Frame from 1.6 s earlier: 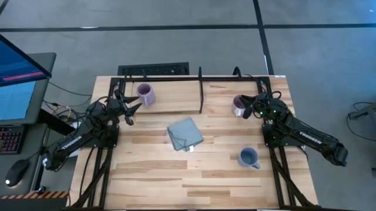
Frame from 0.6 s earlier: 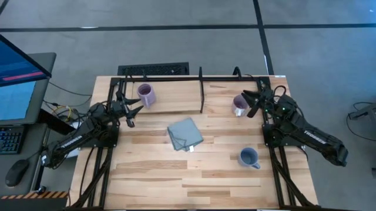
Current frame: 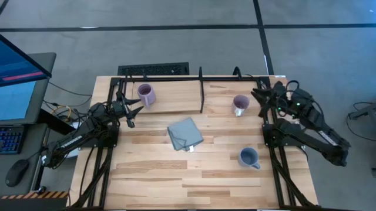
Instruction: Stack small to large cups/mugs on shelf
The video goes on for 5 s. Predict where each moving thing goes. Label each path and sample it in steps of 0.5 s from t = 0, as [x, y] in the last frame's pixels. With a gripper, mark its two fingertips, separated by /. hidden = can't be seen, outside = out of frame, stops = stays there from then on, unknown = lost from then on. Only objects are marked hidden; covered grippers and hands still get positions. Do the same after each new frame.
robot's right gripper: [252, 92]/[253, 89] [257, 90]/[259, 88] [245, 88]/[247, 86] [244, 89]/[246, 87] [243, 87]/[245, 85] [244, 92]/[246, 89] [245, 94]/[248, 92] [242, 97]/[245, 94] [241, 98]/[247, 92] [243, 96]/[248, 90] [242, 97]/[245, 92]

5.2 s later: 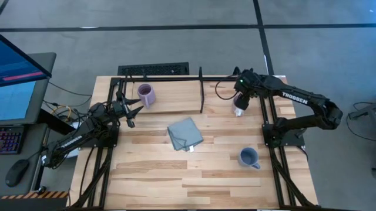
robot's right gripper: [240, 95]/[243, 89] [241, 95]/[243, 89] [240, 95]/[243, 89] [240, 95]/[243, 90] [242, 96]/[245, 91] [242, 97]/[246, 92] [240, 100]/[243, 95] [238, 100]/[240, 97] [238, 98]/[239, 96] [237, 99]/[238, 98] [237, 99]/[237, 99]

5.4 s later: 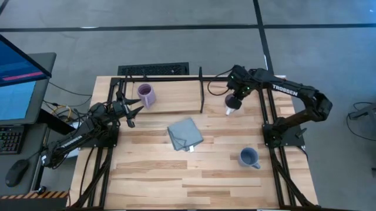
purple mug with white handle: [232, 103] [224, 96] [214, 89] [194, 84] [175, 84] [174, 90] [172, 94] [170, 94] stops
robot's right gripper: [234, 96]/[234, 96] [227, 89]/[227, 89] [219, 79]/[219, 79] [199, 74]/[199, 74] [178, 75]/[178, 75] [177, 80]/[177, 80] [173, 84]/[173, 84] stops

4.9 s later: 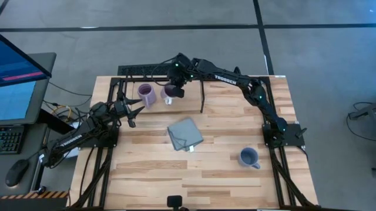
purple mug with white handle: [169, 93] [168, 93] [169, 93] [170, 94] [170, 94] [170, 93] [171, 93] [171, 93] [175, 94] stops
robot's right gripper: [171, 83]/[171, 83] [171, 83]/[171, 83] [171, 83]/[171, 83] [170, 83]/[170, 83] [172, 84]/[172, 84] [172, 84]/[172, 83] [171, 85]/[172, 84] [174, 86]/[174, 86] [177, 86]/[177, 86] stops

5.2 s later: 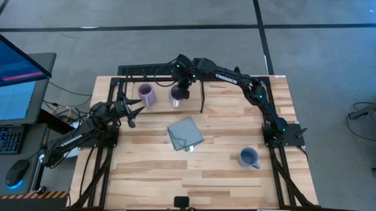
purple mug with white handle: [177, 95] [176, 95] [176, 95] [174, 94] [172, 93] [171, 92] [170, 92] [168, 93] stops
robot's right gripper: [178, 87]/[178, 85] [177, 87]/[177, 85] [176, 87]/[177, 84] [174, 85]/[175, 83] [172, 84]/[173, 81] [180, 81]/[181, 78] [179, 89]/[180, 86] [178, 90]/[179, 87] [177, 90]/[177, 88] stops

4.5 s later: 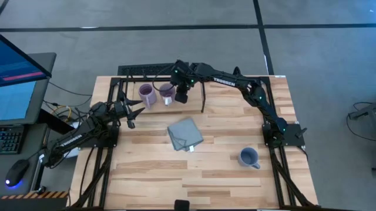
robot's right gripper: [177, 92]/[177, 89] [174, 91]/[175, 89] [174, 91]/[175, 89] [180, 92]/[181, 90] [183, 89]/[184, 86] [205, 85]/[205, 82] [234, 90]/[235, 87] [238, 114]/[239, 111] [246, 137]/[247, 135] [248, 149]/[248, 146] [246, 149]/[245, 146]

